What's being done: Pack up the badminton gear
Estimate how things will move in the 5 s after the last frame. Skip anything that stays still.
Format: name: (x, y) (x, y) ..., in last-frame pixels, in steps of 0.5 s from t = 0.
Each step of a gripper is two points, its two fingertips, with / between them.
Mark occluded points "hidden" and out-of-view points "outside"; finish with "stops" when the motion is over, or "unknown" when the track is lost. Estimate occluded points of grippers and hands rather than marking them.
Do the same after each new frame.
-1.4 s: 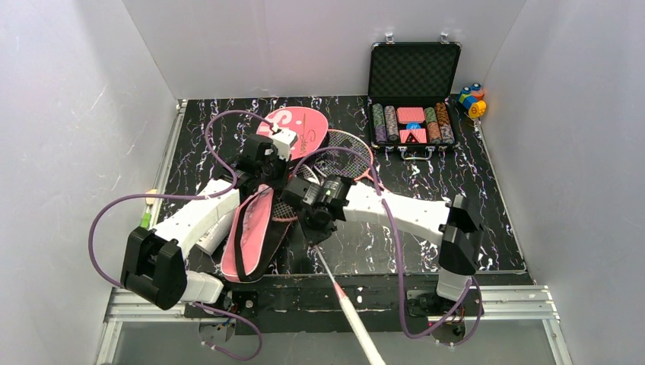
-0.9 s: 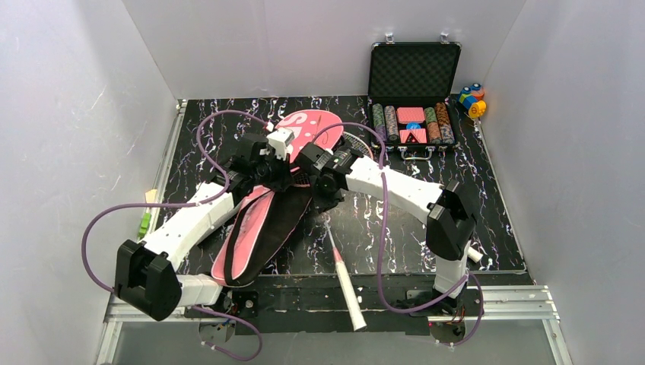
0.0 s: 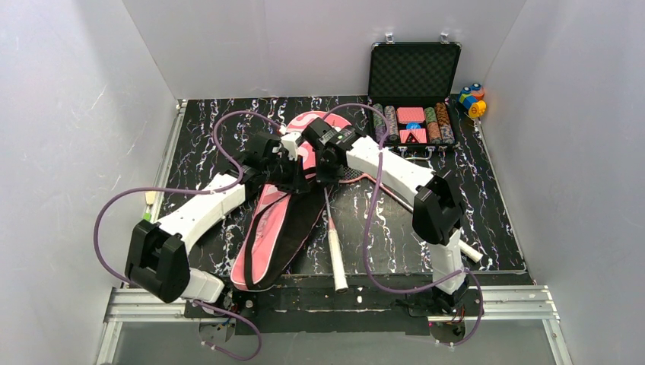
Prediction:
pink badminton racket: (329, 200) (329, 204) (329, 208) (328, 210) (328, 210) (327, 209) (320, 207) (314, 204) (307, 201) (307, 201) (306, 192)
robot's left gripper: (310, 189)/(310, 189) (314, 197)/(314, 198) (315, 196)/(315, 196) (314, 194)/(314, 194) (314, 195)/(314, 195) (313, 194)/(313, 194) (310, 194)/(310, 194) (303, 194)/(312, 198) (302, 192)/(305, 194) (300, 190)/(300, 190) (296, 174)/(296, 174)
robot's right gripper: (324, 185)/(325, 185) (318, 199)/(330, 200) (333, 195)/(346, 198) (327, 191)/(337, 195) (333, 191)/(341, 196) (329, 184)/(336, 189) (330, 180)/(330, 180) (323, 162)/(323, 162) (319, 163)/(319, 163) (320, 165)/(324, 166) (344, 167)/(362, 171)

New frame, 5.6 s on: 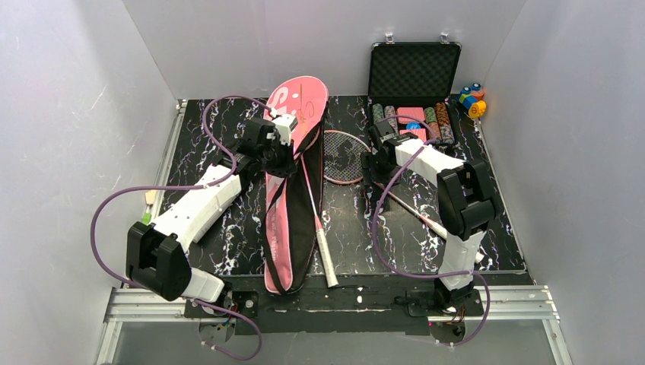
pink and black racket bag: (294, 184) (290, 184) (289, 184) (288, 184) (286, 185) (285, 186) (285, 186) (279, 188) (278, 190) (276, 188) (274, 182)
pink badminton racket: (306, 185) (304, 185) (304, 185) (303, 185) (301, 185) (300, 186) (300, 186) (297, 187) (297, 189) (292, 186) (292, 180)
pink badminton racket: (393, 198) (390, 199) (376, 191) (366, 176) (356, 179) (353, 214) (346, 246) (341, 258) (327, 256) (322, 231) (314, 222)
robot's right gripper: (367, 188)/(386, 187) (369, 189)/(386, 187) (373, 191)/(378, 190) (366, 177)/(368, 176) (358, 155)/(359, 155) (354, 172)/(356, 172) (350, 219)/(352, 219) (347, 247)/(348, 247) (332, 249)/(334, 249) (315, 229)/(316, 228) (312, 207)/(313, 206)

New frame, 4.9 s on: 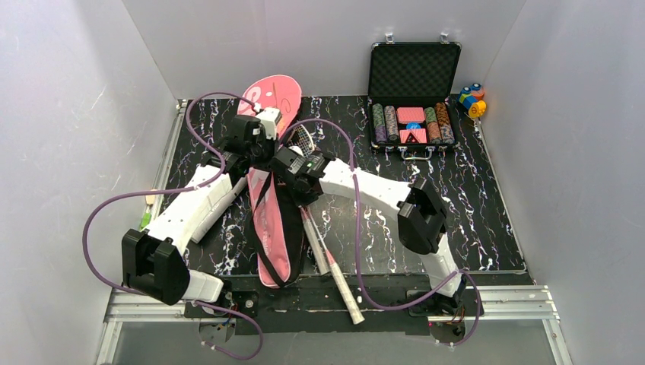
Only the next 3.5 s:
pink and black racket bag: (273, 180) (279, 190) stops
pink badminton racket: (291, 178) (297, 189) stops
pink badminton racket: (314, 221) (307, 233) (307, 234) (307, 234) (307, 234) (307, 231) (307, 203) (303, 196)
robot's left gripper: (281, 162)/(281, 162) (289, 171)/(289, 171) (292, 174)/(292, 174) stops
robot's right gripper: (304, 203)/(306, 202) (293, 205)/(300, 204) (309, 211)/(321, 210) (314, 246)/(328, 242) (307, 252)/(318, 248) (310, 245)/(310, 245) (315, 210)/(315, 210) (305, 199)/(317, 197)

